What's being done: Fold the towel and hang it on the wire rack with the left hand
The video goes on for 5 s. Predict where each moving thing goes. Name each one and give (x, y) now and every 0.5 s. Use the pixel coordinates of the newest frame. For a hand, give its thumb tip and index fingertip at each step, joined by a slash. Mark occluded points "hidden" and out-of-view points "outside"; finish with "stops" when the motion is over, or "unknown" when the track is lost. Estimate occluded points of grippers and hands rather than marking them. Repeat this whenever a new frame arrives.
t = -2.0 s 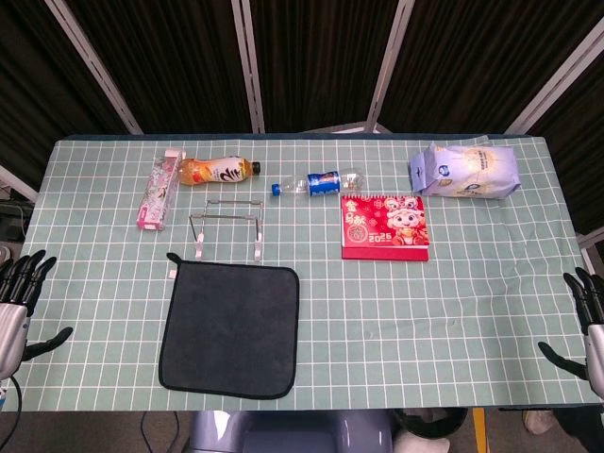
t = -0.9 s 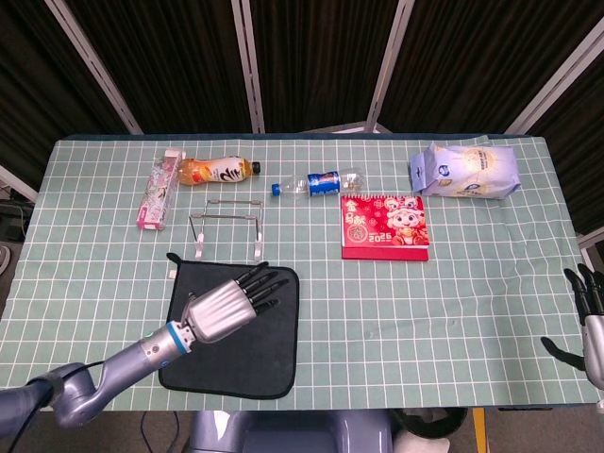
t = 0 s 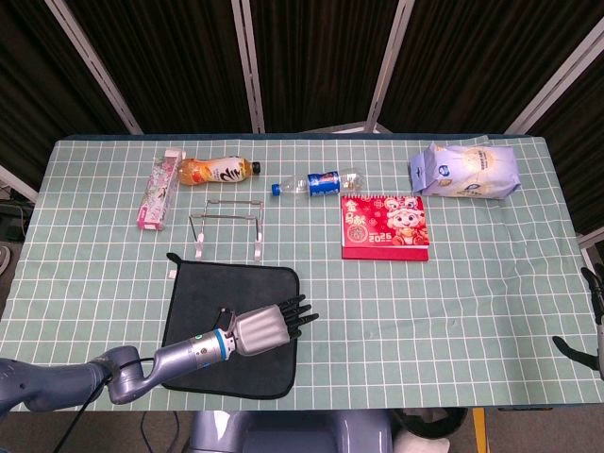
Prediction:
grey and blue towel: (231, 329) (231, 329) (231, 329) (230, 329) (228, 329) (225, 327) (213, 327) (204, 327) (199, 327) stops
left hand: (300, 333)/(318, 316) (306, 330)/(322, 313) (306, 330)/(322, 313) (302, 330)/(320, 311) (295, 329)/(317, 309) (285, 325)/(308, 303) (249, 325)/(269, 302) (220, 324)/(239, 300) (203, 323)/(221, 297) (193, 316)/(212, 290) (157, 328)/(191, 292)
right hand: (553, 337)/(582, 269) (554, 337)/(573, 280) (555, 337)/(587, 267) (555, 338)/(586, 268) (554, 339)/(585, 269) (552, 340)/(581, 270) (550, 342)/(578, 271) (547, 343)/(574, 273) (545, 344)/(571, 274) stops

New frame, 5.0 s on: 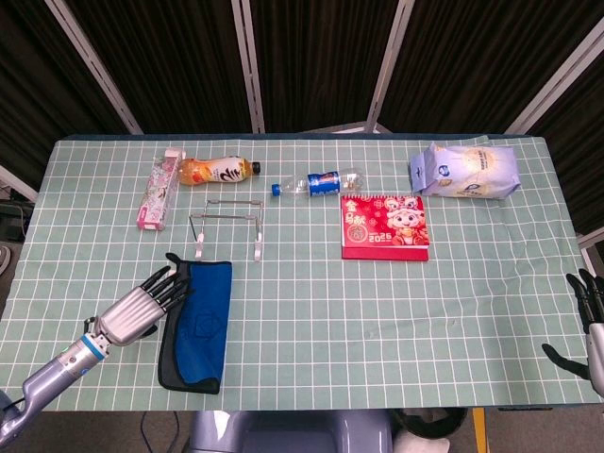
left hand: (157, 328)/(191, 292) (149, 346)/(179, 316) (178, 356)/(201, 328) (194, 361)/(213, 335) (200, 362)/(218, 337) (201, 362)/(220, 337) (198, 363)/(218, 337) (180, 364)/(203, 338) (173, 368)/(196, 341) (157, 362)/(191, 324) (177, 321)/(204, 276)

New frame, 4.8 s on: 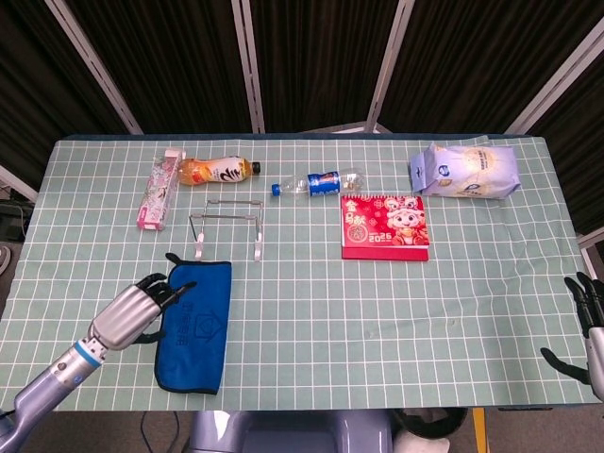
grey and blue towel: (193, 327) (193, 327) (193, 327) (193, 327) (193, 327) (193, 327) (193, 327) (193, 329) (194, 320) (201, 277) (208, 232)
left hand: (164, 333)/(195, 284) (196, 304)/(218, 264) (217, 281)/(232, 250) (218, 274)/(228, 251) (219, 277)/(227, 259) (220, 277)/(226, 264) (218, 277)/(223, 267) (214, 278)/(219, 272) (206, 276)/(211, 268) (184, 252)/(192, 240) (193, 216)/(203, 204)

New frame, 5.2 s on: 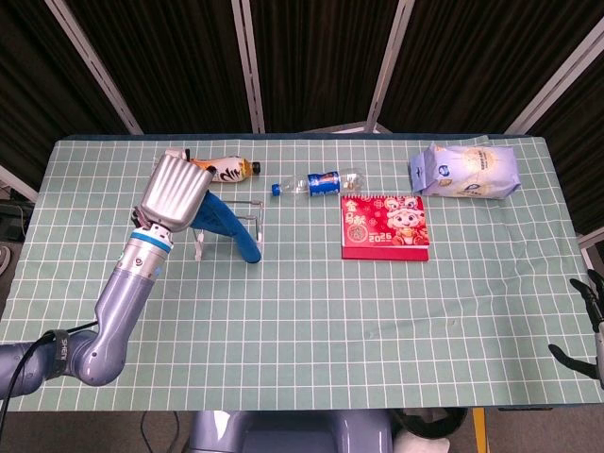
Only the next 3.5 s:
grey and blue towel: (211, 213) (208, 210) (215, 210) (218, 209) (219, 215) (218, 232) stops
left hand: (197, 202)/(207, 190) (205, 184)/(213, 174) (222, 178)/(229, 168) (233, 180)/(241, 171) (237, 191)/(245, 176) (243, 207)/(262, 146) (221, 204)/(225, 135) (147, 245)/(136, 170)

